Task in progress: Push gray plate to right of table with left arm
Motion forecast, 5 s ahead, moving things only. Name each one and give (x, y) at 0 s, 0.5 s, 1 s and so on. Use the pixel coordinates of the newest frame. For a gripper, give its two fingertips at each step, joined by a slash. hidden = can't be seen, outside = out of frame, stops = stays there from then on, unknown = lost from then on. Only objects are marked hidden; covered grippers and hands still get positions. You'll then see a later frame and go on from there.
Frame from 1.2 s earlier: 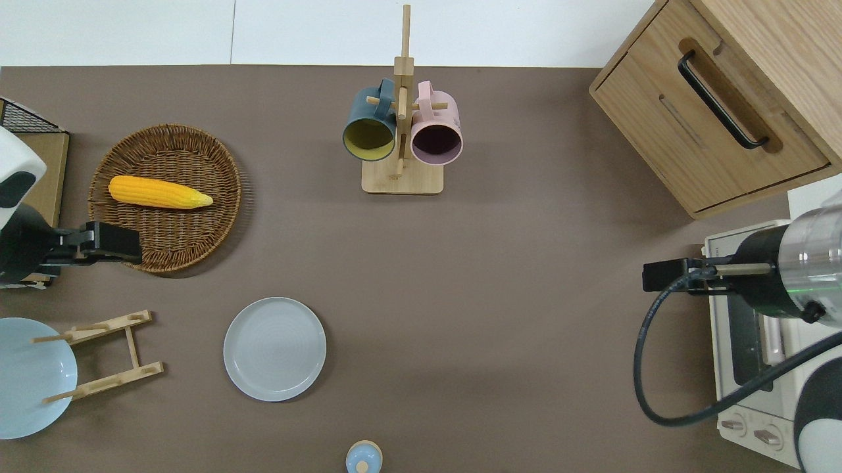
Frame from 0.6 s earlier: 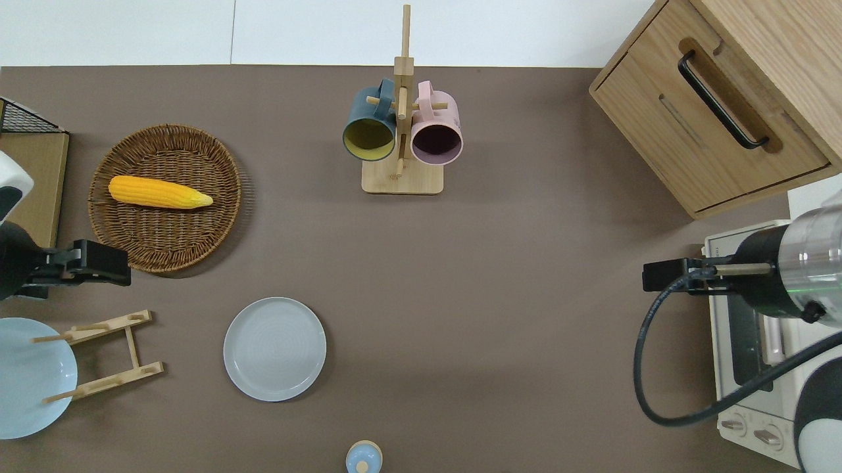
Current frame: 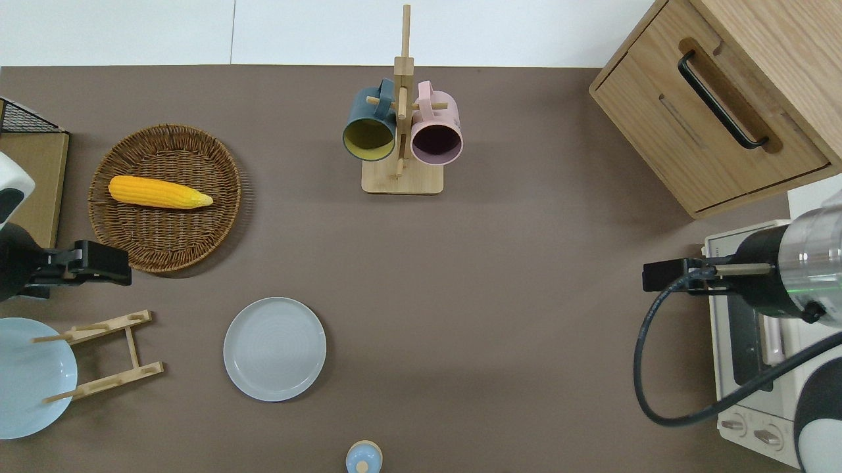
gray plate: (275, 348) (275, 348) (275, 348) (275, 348) (280, 348) (285, 348) (296, 346) (347, 329) (396, 314) (435, 312) (471, 314)
robot's left gripper: (129, 279)/(52, 292) (172, 305)/(108, 319) (204, 316)/(150, 329) (230, 342)/(183, 354) (253, 356)/(211, 366) (237, 363)/(233, 364) (247, 360)/(246, 360) (306, 344)/(305, 345) (350, 330)/(348, 331) (391, 328)/(390, 329) (438, 330)/(437, 331)

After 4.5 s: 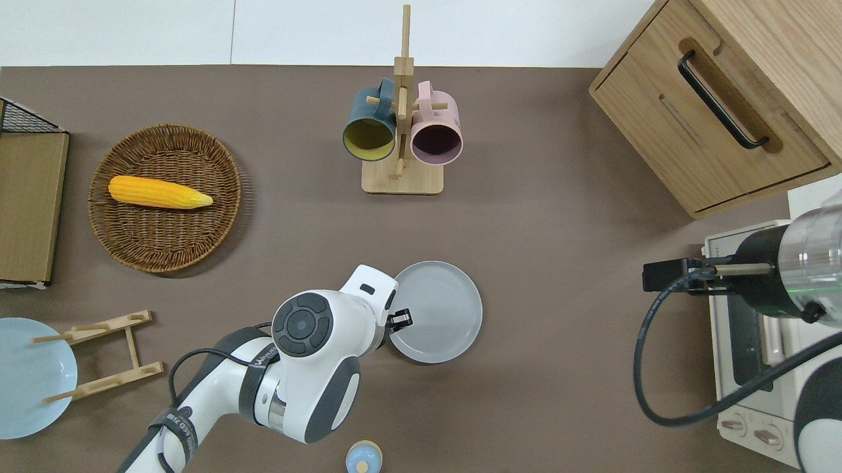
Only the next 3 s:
gray plate: (433, 311) (468, 314) (504, 317) (514, 318) stops
robot's left gripper: (388, 328)/(387, 329) (435, 330)/(434, 330) (466, 335)/(464, 335) (480, 327)/(457, 334) (415, 287)/(370, 304) (252, 271)/(199, 280) (161, 275)/(96, 282)

